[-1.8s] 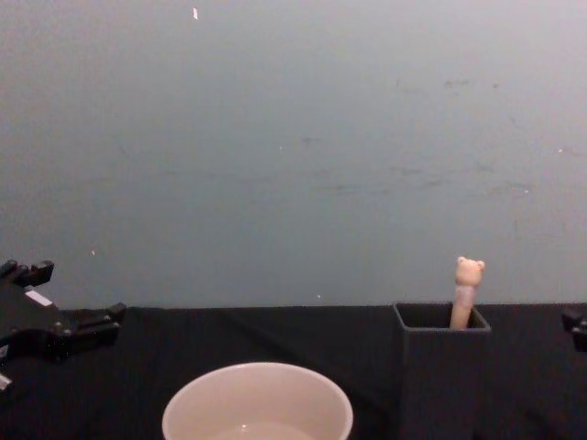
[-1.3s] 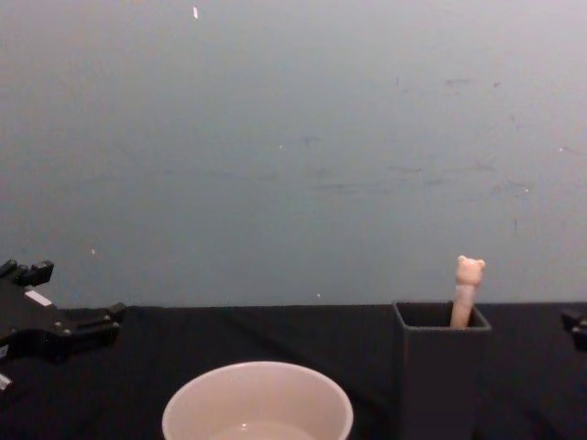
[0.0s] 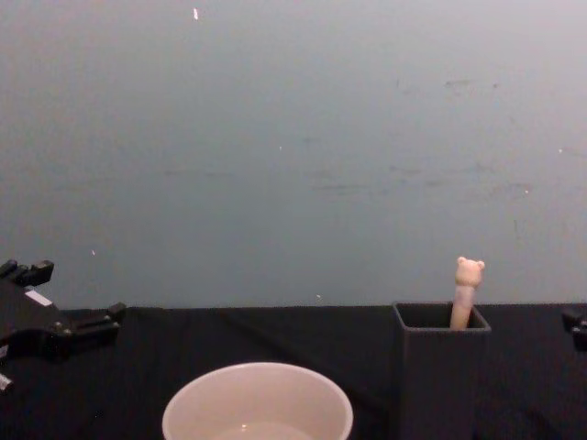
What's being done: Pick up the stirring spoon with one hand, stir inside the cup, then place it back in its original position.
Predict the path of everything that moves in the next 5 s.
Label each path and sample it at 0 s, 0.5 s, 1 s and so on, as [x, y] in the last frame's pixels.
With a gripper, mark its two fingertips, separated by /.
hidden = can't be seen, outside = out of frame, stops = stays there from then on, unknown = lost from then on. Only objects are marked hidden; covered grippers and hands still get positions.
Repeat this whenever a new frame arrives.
spoon with pink bear handle: [454, 350] [454, 350] [454, 350] [454, 350] [454, 350] [454, 350] [454, 350] [455, 350] [455, 301] [462, 197] [415, 174]
robot's right gripper: [573, 319]/outside [557, 291]/outside [510, 286]/[562, 267] [455, 288]/[504, 270] [433, 292]/[480, 270] [434, 290]/[478, 270] [444, 284]/[468, 274] [454, 282]/[464, 277] [457, 231]/[468, 226] [477, 112]/[489, 109] [432, 87]/[444, 84]

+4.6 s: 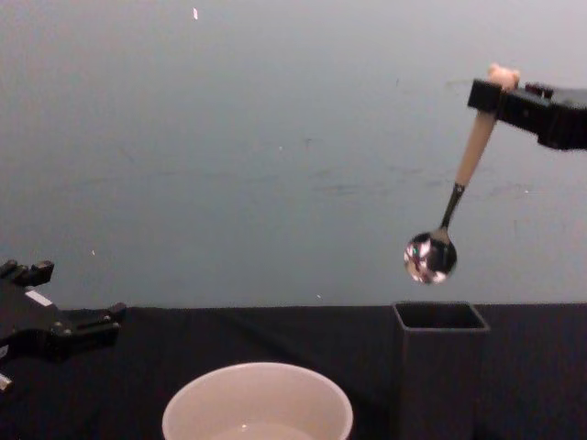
spoon with pink bear handle: [463, 176] [403, 173] [330, 229] [285, 299] [268, 338] [268, 351] [294, 357] [293, 371] [266, 372] [248, 362] [279, 350]
robot's right gripper: [479, 93]/[490, 91] [418, 91]/[430, 87] [326, 146]/[339, 140] [276, 222]/[289, 213] [256, 269]/[268, 258] [254, 278]/[267, 267] [285, 280]/[297, 269] [296, 297]/[308, 284] [250, 308]/[263, 295] [236, 284]/[249, 273] [270, 276]/[283, 266]

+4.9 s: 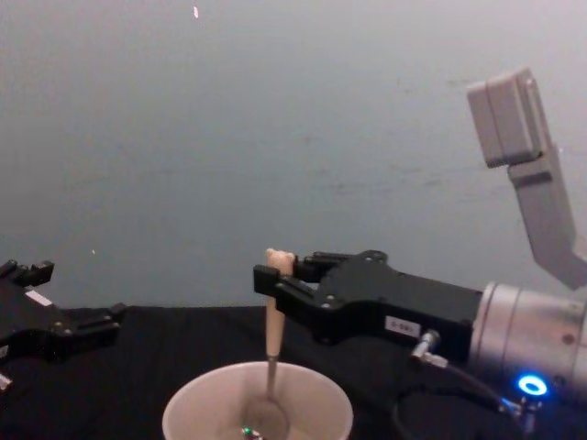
spoon with pink bear handle: [272, 349] [304, 355] [279, 357] [253, 358] [251, 348] [279, 343] [302, 353] [278, 366] [250, 362] [257, 342] [287, 342]
robot's right gripper: [262, 276]/[275, 266] [295, 280]/[308, 270] [286, 298]/[299, 287] [230, 306]/[244, 294] [244, 268]/[258, 259] [274, 260]/[287, 251] [302, 275]/[315, 266] [278, 293]/[292, 282] [231, 288]/[245, 277] [253, 265]/[267, 256] [280, 265]/[293, 256]

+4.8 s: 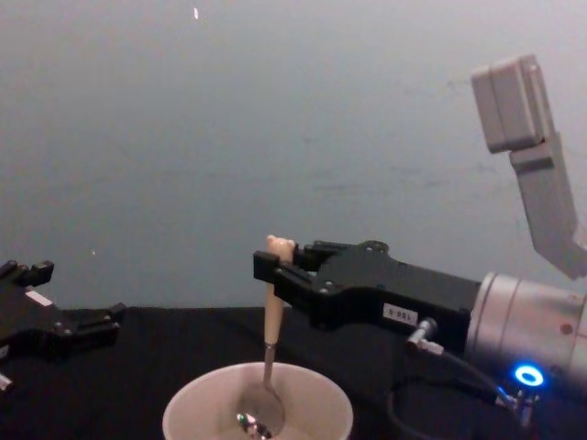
spoon with pink bear handle: [271, 338] [311, 346] [284, 374] [241, 372] [253, 342] [277, 331] [293, 269] [361, 191] [399, 218] [437, 245] [459, 277]
robot's right gripper: [264, 263]/[277, 254] [305, 272]/[318, 263] [280, 296]/[294, 286] [226, 297]/[241, 286] [249, 268]/[263, 259] [272, 254]/[285, 246] [288, 192]/[301, 184] [363, 106]/[376, 99] [461, 90]/[473, 83] [475, 141]/[486, 132] [453, 210]/[463, 202]

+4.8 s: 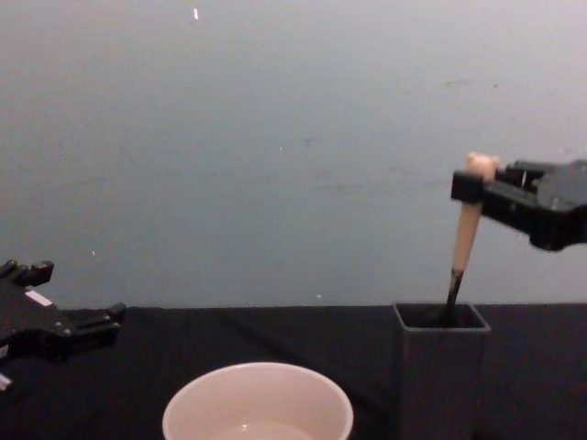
spoon with pink bear handle: [460, 261] [458, 301] [456, 341] [453, 344] [451, 348] [453, 348] stops
robot's right gripper: [461, 183]/[472, 175] [447, 240]/[458, 233] [450, 270]/[462, 264] [446, 281]/[459, 275] [444, 281]/[458, 275] [429, 285]/[467, 268] [421, 290]/[478, 264] [462, 157]/[525, 143] [511, 237]/[582, 221] [492, 318]/[559, 298] [492, 316]/[560, 296]

